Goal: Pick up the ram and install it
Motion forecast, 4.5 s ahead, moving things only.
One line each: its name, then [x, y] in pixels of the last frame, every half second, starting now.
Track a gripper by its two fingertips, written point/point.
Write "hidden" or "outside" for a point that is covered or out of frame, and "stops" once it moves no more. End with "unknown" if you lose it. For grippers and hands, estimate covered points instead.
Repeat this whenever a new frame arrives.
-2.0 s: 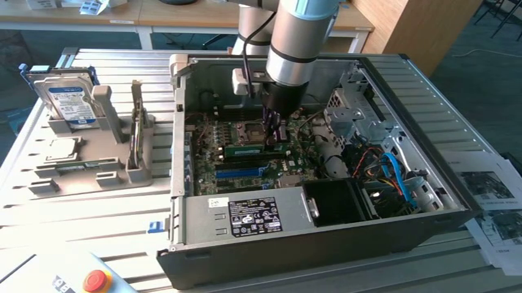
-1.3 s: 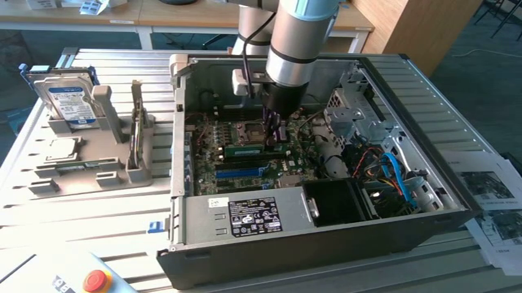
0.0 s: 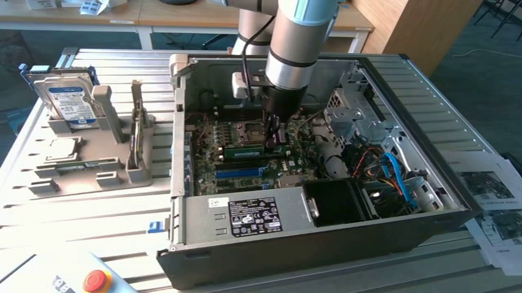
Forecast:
gripper: [267, 150]/[268, 150] [267, 150]/[267, 150] [267, 150]/[267, 150] [267, 147]/[268, 153] [266, 146]/[268, 154] [266, 146]/[268, 154] [267, 145]/[268, 153] [267, 143]/[269, 150] [268, 139]/[270, 146] [269, 135]/[271, 143]

